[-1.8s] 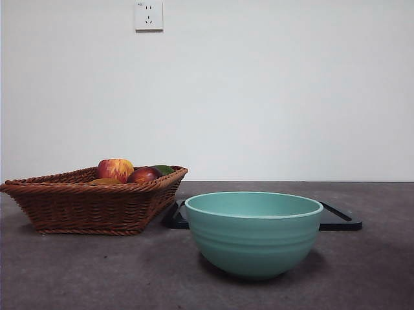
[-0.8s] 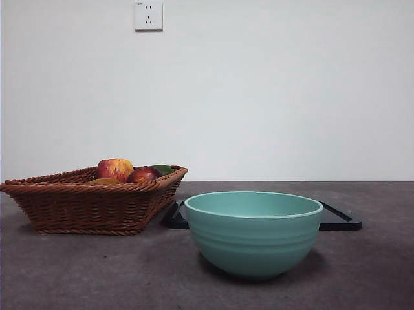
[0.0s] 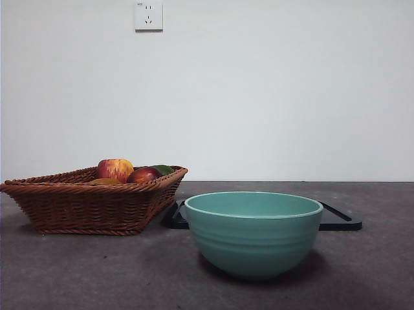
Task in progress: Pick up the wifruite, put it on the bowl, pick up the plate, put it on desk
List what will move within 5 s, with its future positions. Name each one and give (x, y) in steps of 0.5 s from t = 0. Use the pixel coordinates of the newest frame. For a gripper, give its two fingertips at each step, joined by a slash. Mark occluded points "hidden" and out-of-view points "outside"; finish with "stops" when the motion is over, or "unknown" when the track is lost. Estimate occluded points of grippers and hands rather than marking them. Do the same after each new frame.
brown kiwifruit: (104, 195) (104, 195) (104, 195) (104, 195) (104, 195) (104, 195) (104, 195) (98, 193) (154, 93) (204, 149) (243, 222)
left gripper: outside outside outside outside outside (70, 129)/(121, 118) (76, 197)/(126, 194) (83, 193)/(118, 193) (136, 95)/(184, 90) (186, 153)/(236, 151) (225, 223)/(276, 227)

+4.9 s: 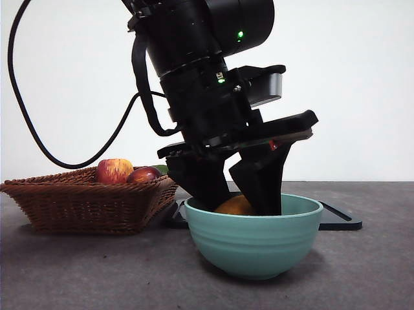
brown kiwifruit: (241, 220) (250, 230) (254, 230) (254, 230) (254, 230) (254, 230) (255, 227) (258, 221) (243, 164) (246, 186) hidden
teal bowl: (254, 233) (252, 234) (252, 234) (252, 234) (252, 234) (252, 234) (254, 231) (259, 226) (242, 165) (245, 185) (245, 195)
left gripper: (224, 224)/(274, 227) (231, 217)/(281, 223) (193, 64)/(237, 41) (30, 37)/(51, 22) (0, 69)/(4, 51) (0, 68)/(12, 47) (0, 68)/(12, 46) (0, 68)/(12, 46) (0, 68)/(12, 46) (0, 69)/(10, 48) (0, 69)/(9, 48)
right gripper: outside outside outside outside outside (348, 67)/(375, 77) (298, 170)/(327, 184) (298, 207)/(311, 209) (276, 153)/(283, 154) (275, 176)/(281, 178) (276, 97)/(291, 103)

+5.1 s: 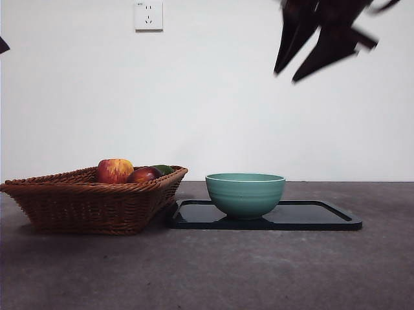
brown kiwifruit: hidden hidden hidden hidden hidden hidden hidden hidden (249, 181) (195, 104) (114, 21)
left gripper: (0, 69)/(9, 48) (0, 69)/(10, 48) (0, 69)/(10, 48) (41, 31)/(67, 1) (154, 66)/(186, 35) (214, 132)/(246, 119) (227, 174)/(259, 170) (231, 185)/(260, 183) (235, 183)/(262, 184) (179, 101)/(213, 103) (94, 19)/(135, 20)
right gripper: (276, 74)/(294, 81) (345, 12)/(364, 28) (381, 39)/(397, 63) (383, 40)/(398, 64) (379, 36)/(395, 60) (378, 31)/(394, 56) stops

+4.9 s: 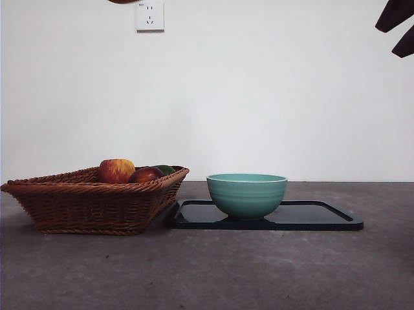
brown kiwifruit: (123, 0) (80, 105) (90, 180) (93, 192) stops
teal bowl: (246, 196) (246, 196) (246, 196) (246, 196) (246, 196) (246, 196) (246, 196) (246, 195) (249, 175) (250, 119) (267, 229)
left gripper: (102, 0)/(144, 0) (60, 95)/(102, 96) (72, 174)/(108, 177) (74, 175)/(112, 174) (71, 93)/(107, 81) (52, 25)/(81, 0) (52, 26)/(81, 0) (51, 28)/(79, 0) (47, 30)/(76, 0) stops
right gripper: (379, 30)/(395, 55) (379, 30)/(395, 55) (379, 30)/(395, 55) (373, 31)/(393, 57) (352, 45)/(389, 75) (342, 55)/(379, 84) (296, 113)/(332, 131) (267, 164)/(296, 175) (281, 168)/(288, 171) (290, 109)/(298, 113) (301, 206)/(315, 208)

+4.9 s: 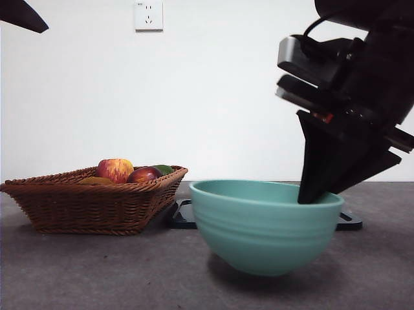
teal bowl: (266, 227) (270, 240) stops
right gripper: (303, 206)/(313, 209) (293, 205)/(325, 205) (287, 201)/(325, 201) (239, 107)/(270, 117) (219, 53)/(247, 68) (217, 42)/(245, 57) stops

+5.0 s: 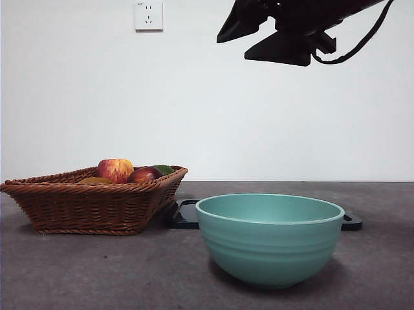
right gripper: (217, 41)/(245, 57) (217, 41)/(245, 57) (217, 41)/(245, 57) (217, 41)/(245, 57) (222, 26)/(250, 42) (322, 0)/(351, 10) outside outside outside outside outside

